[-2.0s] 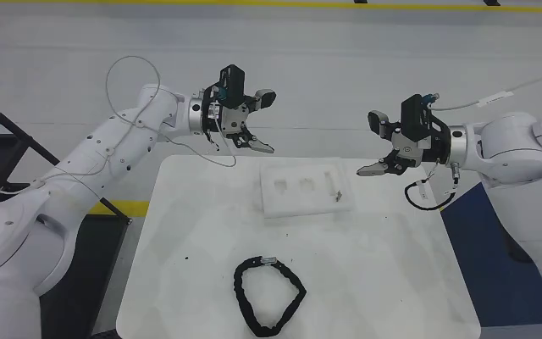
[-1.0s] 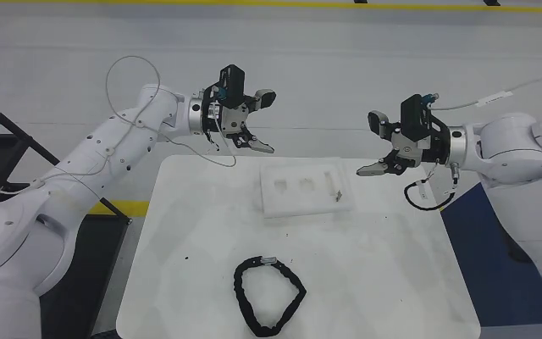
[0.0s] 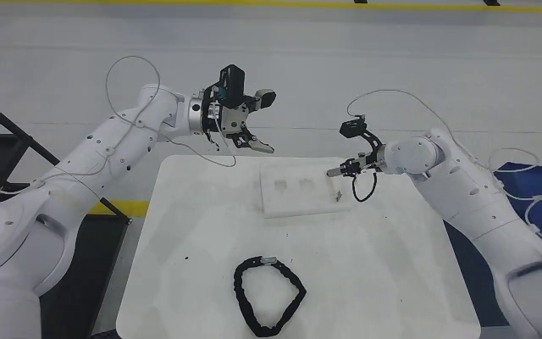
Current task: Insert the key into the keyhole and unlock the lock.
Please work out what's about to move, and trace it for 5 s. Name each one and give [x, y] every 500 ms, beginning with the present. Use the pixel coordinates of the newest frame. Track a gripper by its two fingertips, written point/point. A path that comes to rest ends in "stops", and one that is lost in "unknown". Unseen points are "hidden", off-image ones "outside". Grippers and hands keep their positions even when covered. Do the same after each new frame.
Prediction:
small metal key: [338, 197] [338, 197] [338, 197] [338, 197] [338, 197] [338, 197] [338, 197] [337, 190] [332, 182] [336, 185] [364, 175]
robot's right gripper: [325, 175]/[356, 163] [314, 186]/[349, 182] [313, 187]/[348, 185] [312, 192]/[346, 186] [316, 203]/[346, 194] [328, 201]/[340, 198] [336, 198]/[336, 198] [337, 189]/[338, 189] [330, 180]/[330, 180] [337, 184]/[337, 184] [368, 175]/[368, 175]

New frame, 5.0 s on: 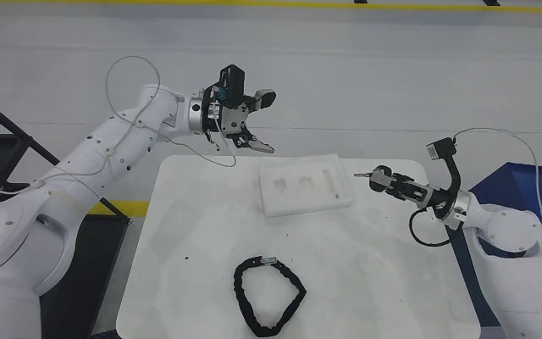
small metal key: [364, 175] [364, 175] [364, 175] [364, 175] [364, 175] [364, 175] [364, 175] [364, 175] [364, 175] [364, 175] [355, 183]
black chain lock: [268, 296] [268, 296] [268, 296] [268, 296] [268, 296] [268, 296] [268, 296] [269, 296] [269, 295] [270, 294] [276, 278]
robot's left gripper: [275, 95]/[274, 155] [275, 95]/[274, 155] [275, 140]/[272, 192] [282, 189]/[270, 236] [279, 198]/[266, 243] [280, 205]/[269, 251] [270, 234]/[258, 282] [268, 232]/[260, 280] [270, 243]/[263, 278] [273, 261]/[272, 262] [278, 241]/[278, 243]

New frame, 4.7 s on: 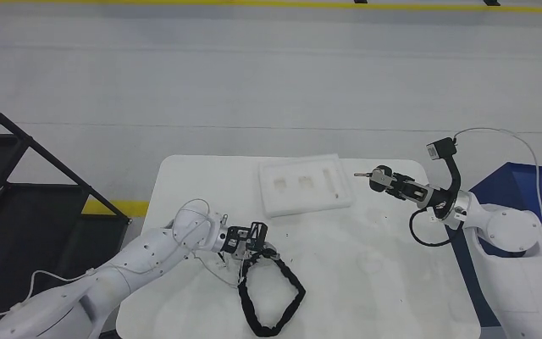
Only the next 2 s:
small metal key: [364, 175] [349, 189] [334, 204] [327, 213] [326, 218]
black chain lock: [270, 293] [280, 269] [289, 244] [293, 234] [294, 235]
robot's left gripper: [275, 257]/[275, 258] [283, 228]/[283, 230] [305, 217]/[304, 219] [309, 212]/[308, 213] [311, 211]/[311, 212]
robot's right gripper: [368, 175]/[368, 175] [350, 194]/[350, 194] [330, 212]/[330, 212] [331, 209]/[331, 209] [327, 219]/[327, 218]

